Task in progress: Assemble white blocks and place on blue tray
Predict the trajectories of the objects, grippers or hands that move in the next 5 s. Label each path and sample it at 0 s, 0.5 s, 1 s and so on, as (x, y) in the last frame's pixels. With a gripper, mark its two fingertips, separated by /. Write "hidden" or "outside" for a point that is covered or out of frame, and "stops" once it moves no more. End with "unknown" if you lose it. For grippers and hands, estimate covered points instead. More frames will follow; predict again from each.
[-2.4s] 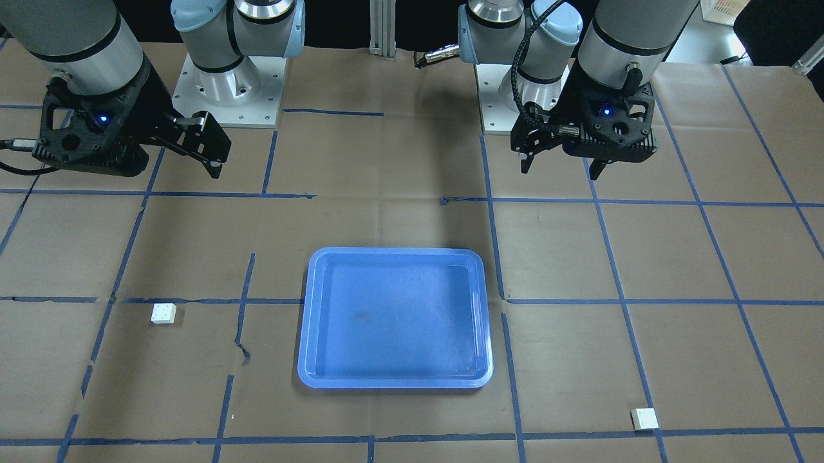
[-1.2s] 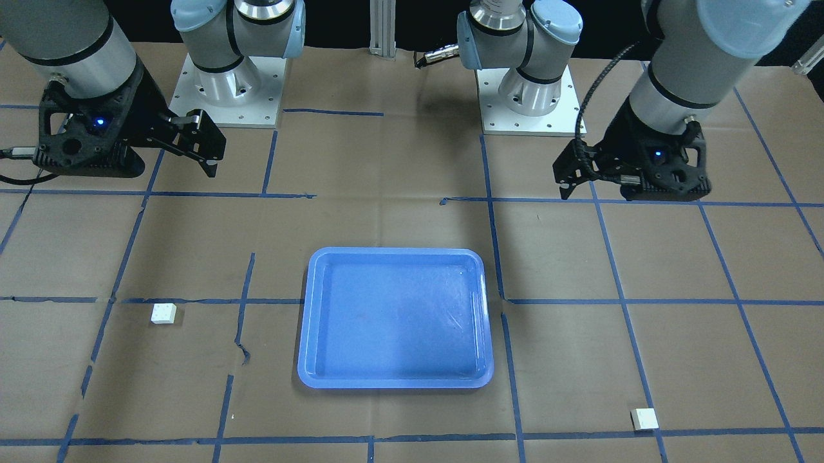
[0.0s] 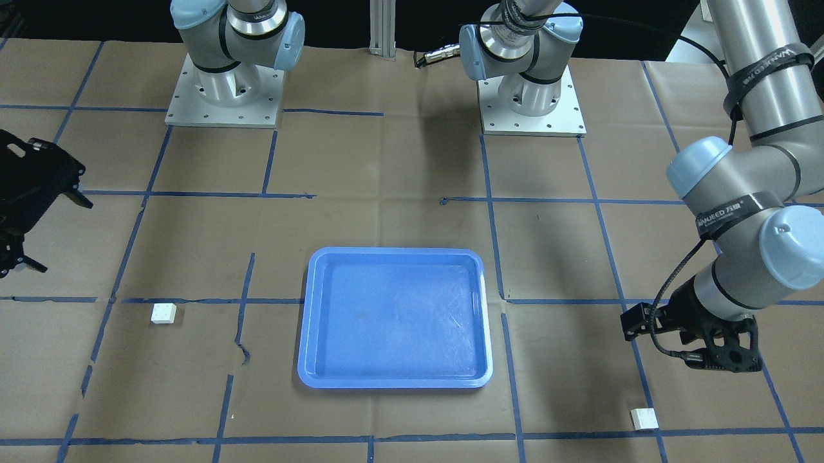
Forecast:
white block: (163, 313) (163, 313) (163, 313) (163, 313) (163, 313) (163, 313) (160, 314) (155, 317) (150, 320) (146, 308) (142, 295)
white block: (644, 418) (644, 418) (644, 418) (644, 418) (644, 418) (644, 418) (593, 398) (511, 366) (429, 334) (415, 322) (405, 311)
robot's left gripper: (679, 339)/(628, 336) (686, 389)/(636, 386) (681, 405)/(633, 405) (676, 419)/(629, 419) (662, 421)/(624, 421) (650, 423)/(632, 423) (611, 408)/(592, 405) (513, 360)/(494, 352) (435, 335)/(421, 320) (417, 331)/(412, 314) (406, 321)/(404, 304)
robot's right gripper: (87, 210)/(44, 267) (64, 247)/(40, 308) (92, 280)/(76, 336) (129, 300)/(118, 350) (153, 295)/(145, 342) (161, 289)/(156, 336) (165, 289)/(160, 332) (166, 304)/(164, 322) (155, 311)/(151, 329) (135, 297)/(129, 316) (140, 273)/(134, 293)

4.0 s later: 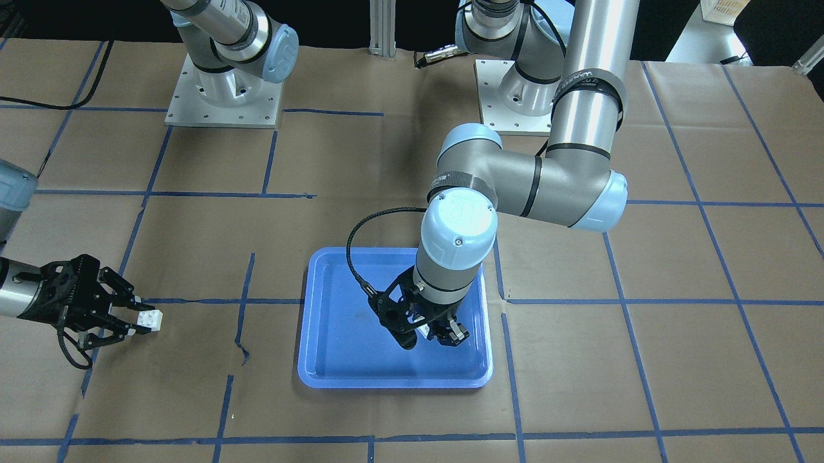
white block: (149, 320) (146, 307) (142, 294) (140, 286) (144, 288) (156, 286) (169, 283) (196, 284) (262, 290) (316, 304) (358, 313)
white block: (424, 332) (414, 321) (404, 310) (398, 302) stops
robot's left gripper: (432, 335)/(420, 319) (416, 331)/(411, 313) (405, 320)/(402, 303) (394, 312)/(393, 295) (394, 312)/(393, 295) (396, 322)/(393, 281) (405, 307)/(401, 262) (442, 248)/(432, 199) (477, 181)/(462, 132) (524, 175)/(492, 130) (576, 167)/(520, 138)
robot's right gripper: (153, 311)/(149, 329) (135, 294)/(129, 314) (141, 273)/(135, 293) (146, 278)/(139, 298) (149, 279)/(142, 299) (153, 279)/(146, 299) (160, 276)/(153, 296) (193, 273)/(188, 293) (264, 281)/(260, 301) (339, 303)/(336, 322) (361, 305)/(358, 322)

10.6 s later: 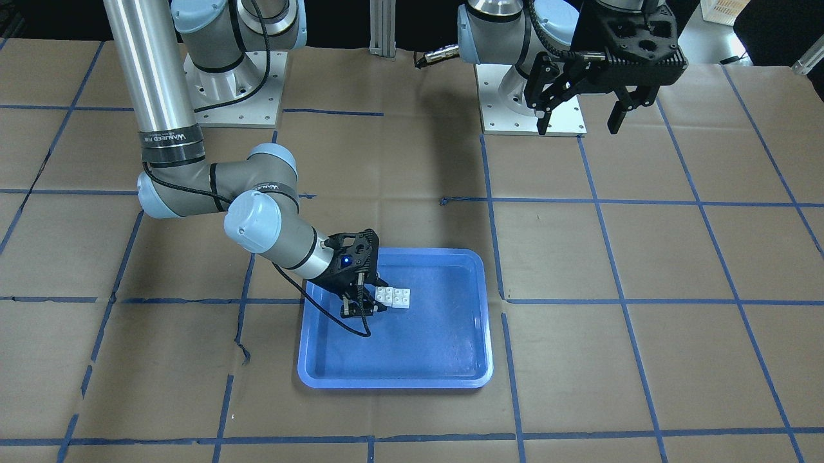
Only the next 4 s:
robot's right gripper: (386, 287)/(384, 309) (385, 284)/(383, 312) (386, 288)/(384, 313) (386, 288)/(384, 314) (381, 279)/(369, 322) (352, 267)/(324, 311) (298, 270)/(245, 304) (234, 214)/(169, 224) (216, 177)/(148, 174)

